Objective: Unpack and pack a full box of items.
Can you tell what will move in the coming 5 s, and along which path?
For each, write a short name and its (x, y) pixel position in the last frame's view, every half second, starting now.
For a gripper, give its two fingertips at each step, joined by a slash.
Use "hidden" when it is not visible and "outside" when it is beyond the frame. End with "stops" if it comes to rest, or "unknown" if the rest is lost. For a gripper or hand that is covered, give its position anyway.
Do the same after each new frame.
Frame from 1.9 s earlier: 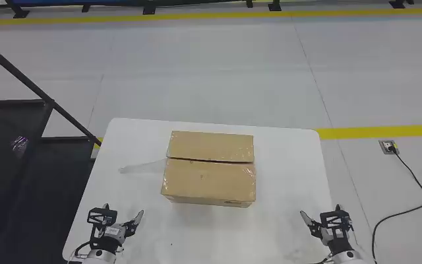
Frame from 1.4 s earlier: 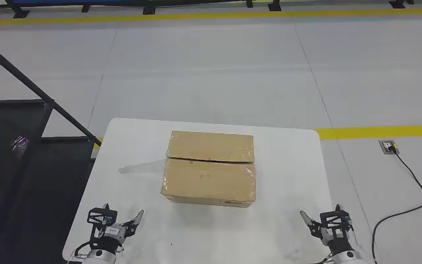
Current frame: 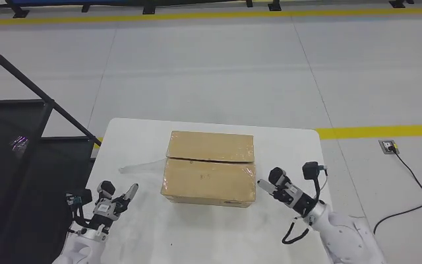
cardboard box: (209, 169) (209, 169) (208, 173) (208, 177) (207, 181) (208, 181) (208, 181) (210, 180) stops
robot's left gripper: (106, 183)/(138, 185) (107, 184)/(139, 187) (112, 185)/(143, 189) (112, 185)/(143, 189) (122, 187)/(153, 198) (135, 197)/(167, 216) (136, 197)/(167, 216) (136, 197)/(168, 216) (133, 198)/(166, 216) (127, 195)/(160, 212) (124, 193)/(157, 209)
robot's right gripper: (258, 183)/(273, 172) (258, 171)/(263, 166) (256, 169)/(256, 166) (272, 197)/(256, 180) (244, 249)/(245, 215) (246, 193)/(241, 185) (250, 177)/(243, 179) (242, 146)/(237, 166) (229, 141)/(229, 160) (261, 144)/(258, 159) (258, 155)/(259, 170)

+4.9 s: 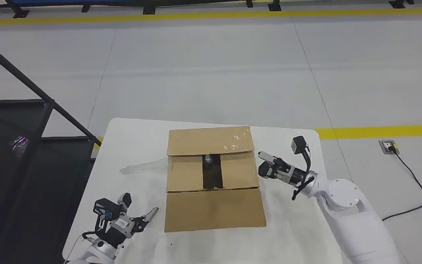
cardboard box: (214, 179) (206, 181) (206, 181) (206, 181) (206, 177) (207, 171) stops
robot's left gripper: (125, 193)/(159, 210) (118, 191)/(152, 203) (126, 191)/(158, 209) (131, 194)/(163, 212) (134, 194)/(166, 212) (135, 196)/(166, 214) (133, 194)/(164, 212) (110, 192)/(144, 201) (110, 195)/(143, 204) (116, 193)/(150, 206) (129, 178)/(164, 195)
robot's right gripper: (260, 153)/(260, 168) (256, 169)/(254, 181) (261, 154)/(249, 170) (247, 144)/(241, 165) (245, 114)/(244, 132) (237, 102)/(246, 122) (233, 99)/(238, 118) (200, 138)/(210, 153) (190, 142)/(203, 158) (189, 130)/(193, 151) (176, 127)/(180, 146)

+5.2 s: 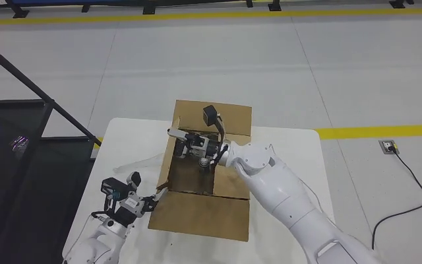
robot's left gripper: (134, 172)/(169, 189) (122, 167)/(158, 177) (99, 179)/(134, 182) (104, 182)/(137, 183) (76, 171)/(115, 176) (135, 159)/(172, 181) (193, 163)/(221, 183) (205, 175)/(226, 187) (216, 174)/(237, 190) (229, 167)/(252, 187) (250, 172)/(275, 197)
robot's right gripper: (170, 130)/(176, 148) (166, 138)/(171, 153) (178, 160)/(180, 160) (198, 188)/(196, 171) (203, 201)/(204, 176) (252, 202)/(248, 176) (285, 201)/(276, 181) (287, 196)/(276, 177) (290, 201)/(279, 181) (305, 205)/(291, 183) (324, 205)/(310, 187)

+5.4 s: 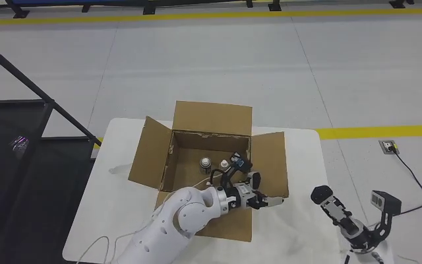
small white bottle: (224, 166) (224, 166) (224, 166) (224, 166) (224, 166) (224, 166) (236, 150) (259, 156) (285, 167) (298, 175) (292, 177)
robot's left gripper: (258, 176)/(285, 202) (261, 176)/(288, 200) (221, 154)/(246, 184) (115, 153)/(130, 170) (87, 169)/(98, 182) stops
robot's right gripper: (329, 205)/(316, 188) (345, 200)/(333, 188) (313, 183)/(321, 159) (210, 175)/(237, 147) (206, 178)/(235, 156) (213, 173)/(229, 162) (224, 151)/(231, 148) (295, 143)/(304, 142) (299, 167)/(305, 168) (288, 171)/(314, 174) (290, 167)/(326, 171)

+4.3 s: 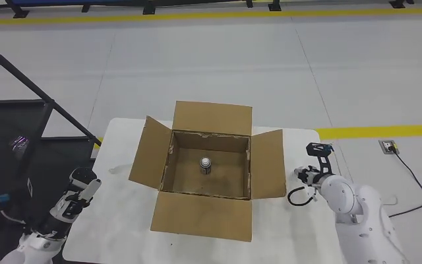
small white bottle: (300, 174) (294, 176) (290, 180) (289, 183) hidden hidden (289, 184) hidden hidden (289, 184) (289, 184)
dark spray can: (206, 166) (206, 166) (206, 166) (206, 166) (206, 166) (206, 166) (205, 166) (218, 159) (233, 150) (287, 157) (317, 170)
robot's left gripper: (87, 169)/(98, 182) (87, 169)/(98, 182) (87, 169)/(98, 182) (89, 168)/(103, 180) (80, 169)/(93, 179) (68, 175)/(79, 184) stops
robot's right gripper: (295, 170)/(307, 172) (290, 167)/(326, 171) (288, 162)/(324, 165) (286, 149)/(321, 150) (243, 160)/(276, 144) (187, 179)/(215, 155) (193, 170)/(215, 154) (193, 160)/(201, 155) (207, 151)/(217, 146) (303, 144)/(316, 145) (316, 175)/(326, 178)

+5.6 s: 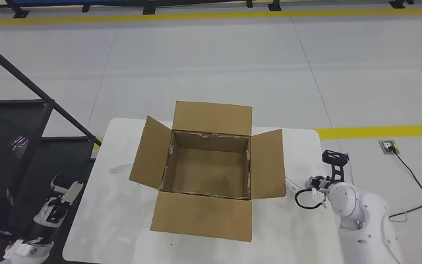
cardboard box: (207, 169) (207, 169) (207, 169) (206, 169) (200, 168) stops
robot's right gripper: (313, 179)/(323, 182) (303, 173)/(339, 184) (279, 146)/(316, 153) (247, 154)/(279, 156) (243, 147)/(275, 148) (285, 131)/(305, 135) (279, 135)/(304, 136) (289, 152)/(323, 139) (302, 180)/(339, 169) (303, 185)/(333, 179) (317, 162)/(327, 161)

